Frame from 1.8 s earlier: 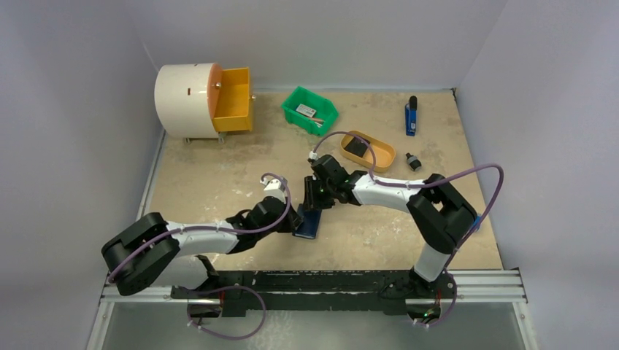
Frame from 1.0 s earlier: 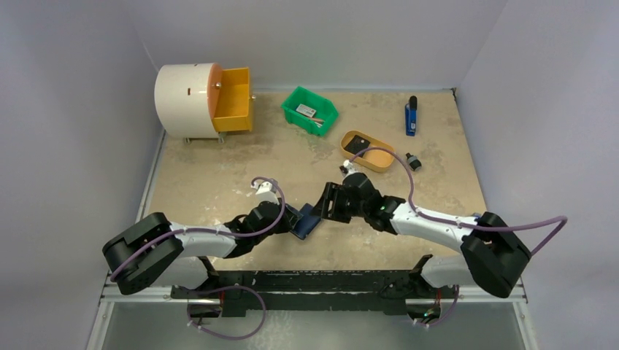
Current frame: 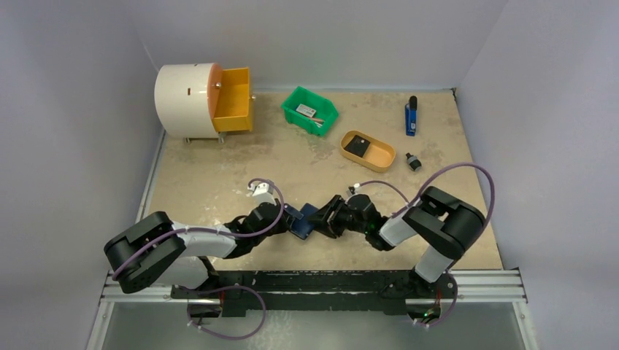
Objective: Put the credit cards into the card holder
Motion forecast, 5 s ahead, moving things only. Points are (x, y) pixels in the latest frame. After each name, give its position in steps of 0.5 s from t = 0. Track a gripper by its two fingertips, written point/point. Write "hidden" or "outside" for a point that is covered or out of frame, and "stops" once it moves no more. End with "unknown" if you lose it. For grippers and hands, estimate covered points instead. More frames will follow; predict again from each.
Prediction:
blue card holder with snap strap: (304, 221) (304, 221) (306, 212) (313, 169) (324, 155) (325, 140) (320, 134) (322, 137) (323, 141) stops
robot's left gripper: (293, 217)/(294, 217) (293, 217)/(294, 217) (285, 217)/(286, 217) (261, 174)/(276, 171) (267, 153)/(288, 165) (291, 164)/(306, 184) (301, 168)/(314, 182) (299, 159)/(314, 170) (305, 154)/(318, 163) (310, 156)/(316, 161) (304, 157)/(315, 167)
robot's right gripper: (306, 218)/(311, 226) (303, 223)/(305, 226) (305, 221)/(306, 222) (312, 169)/(313, 169) (326, 160)/(328, 160) (326, 140)/(328, 140) (321, 135)/(323, 136) (323, 139)/(325, 140) (325, 144)/(326, 145) (327, 148)/(329, 149) (328, 149)/(329, 150)

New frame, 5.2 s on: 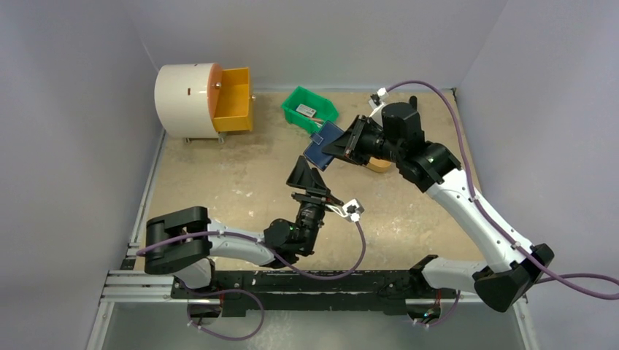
blue card holder with snap strap: (324, 146) (323, 147) (323, 148) (322, 149) (300, 148) (268, 134) (276, 139) (297, 150) (304, 150) stops
robot's left gripper: (307, 156)/(317, 166) (317, 156)/(323, 162) (321, 157)/(322, 158) (321, 157)/(323, 158) (305, 159)/(307, 160) (246, 131)/(251, 130) (288, 162)/(290, 162) (300, 162)/(301, 162) (306, 164)/(307, 164) stops
robot's right gripper: (325, 149)/(327, 149) (324, 152)/(325, 152) (325, 153)/(326, 153) (315, 151)/(330, 159) (329, 152)/(347, 155) (344, 176)/(362, 168) (333, 177)/(339, 166) (331, 170)/(330, 162) (320, 165)/(320, 163) (314, 163)/(314, 162) (311, 162)/(311, 162)

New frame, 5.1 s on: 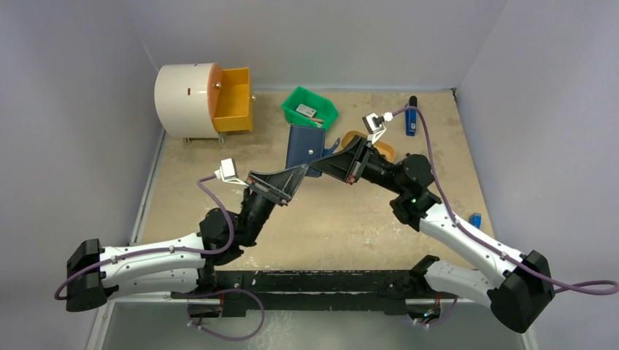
blue card holder with snap strap: (306, 151) (312, 171) (312, 177) (313, 177) (313, 180) (315, 181) (309, 174) (316, 188) (296, 165) (285, 164) (287, 172)
robot's left gripper: (307, 165)/(308, 164) (286, 161)/(295, 160) (289, 166)/(304, 174) (295, 174)/(308, 183) (311, 183)/(315, 189) (314, 186)/(315, 188) (308, 177)/(310, 178) (318, 199)/(321, 200) (301, 167)/(303, 167) (279, 166)/(281, 165) (285, 174)/(286, 174)
robot's right gripper: (310, 163)/(310, 163) (319, 181)/(319, 181) (320, 189)/(320, 189) (322, 186)/(322, 186) (322, 190)/(322, 190) (323, 192)/(323, 192) (335, 187)/(344, 173) (358, 182)/(376, 178) (357, 186)/(376, 185) (342, 189)/(359, 186) (330, 176)/(342, 171)

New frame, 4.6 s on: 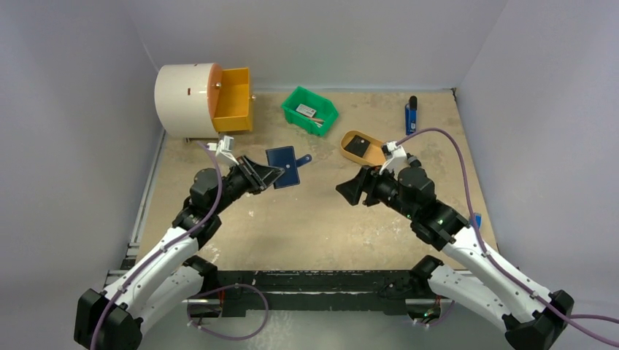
robot's left gripper: (281, 170)/(283, 169) (286, 176)/(287, 176) (289, 179)/(290, 179) (289, 179)/(290, 180) (289, 180)/(290, 180) (288, 179)/(289, 179) (288, 172)/(290, 172) stops
robot's right gripper: (337, 186)/(353, 182) (329, 178)/(340, 172) (324, 174)/(332, 169) (318, 170)/(325, 167) (317, 170)/(321, 168) (319, 169)/(319, 169) (323, 173)/(323, 173) (323, 169)/(329, 167) (321, 166)/(325, 165) stops

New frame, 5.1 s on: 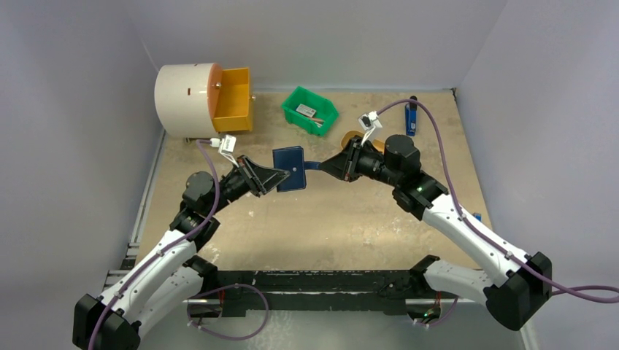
blue card holder with snap strap: (289, 169) (289, 170) (294, 160) (300, 158) (303, 160) (303, 161) (302, 162) stops
robot's left gripper: (288, 172)/(289, 172) (287, 172)/(288, 172) (292, 162)/(294, 162) (303, 162)/(306, 162) (301, 161)/(304, 162) (300, 164)/(303, 165) (300, 165)/(303, 166) (301, 167)/(304, 167) stops
robot's right gripper: (320, 164)/(321, 164) (322, 166)/(322, 166) (321, 162)/(321, 162) (316, 160)/(316, 160) (316, 162)/(316, 162) (312, 165)/(312, 165) stops

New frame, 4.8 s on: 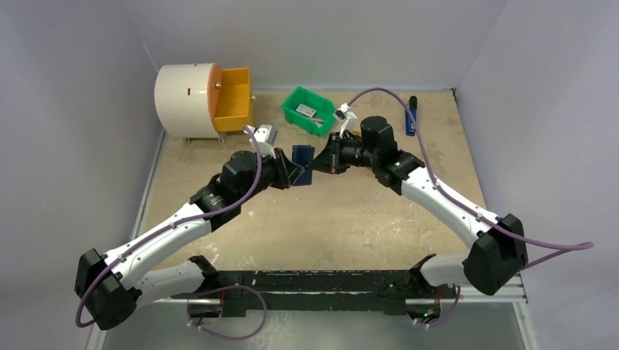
blue card holder with snap strap: (302, 165) (305, 168) (305, 168) (307, 173) (307, 183) (316, 188) (321, 189) (321, 188) (320, 186) (313, 180) (306, 175)
robot's left gripper: (302, 169)/(305, 170) (306, 173)/(309, 174) (307, 173)/(311, 174) (305, 176)/(308, 177) (304, 186)/(306, 188) (314, 191)/(315, 194) (319, 192)/(320, 194) (320, 196)/(322, 206) (322, 203)/(322, 205) (307, 184)/(309, 184) (302, 198)/(304, 197)
robot's right gripper: (308, 166)/(308, 166) (309, 169)/(309, 169) (308, 169)/(308, 169) (304, 174)/(318, 168) (325, 187)/(335, 174) (328, 184)/(331, 168) (323, 178)/(323, 176) (324, 177)/(324, 176) (323, 176)/(323, 172) (337, 181)/(344, 168) (338, 194)/(352, 189)

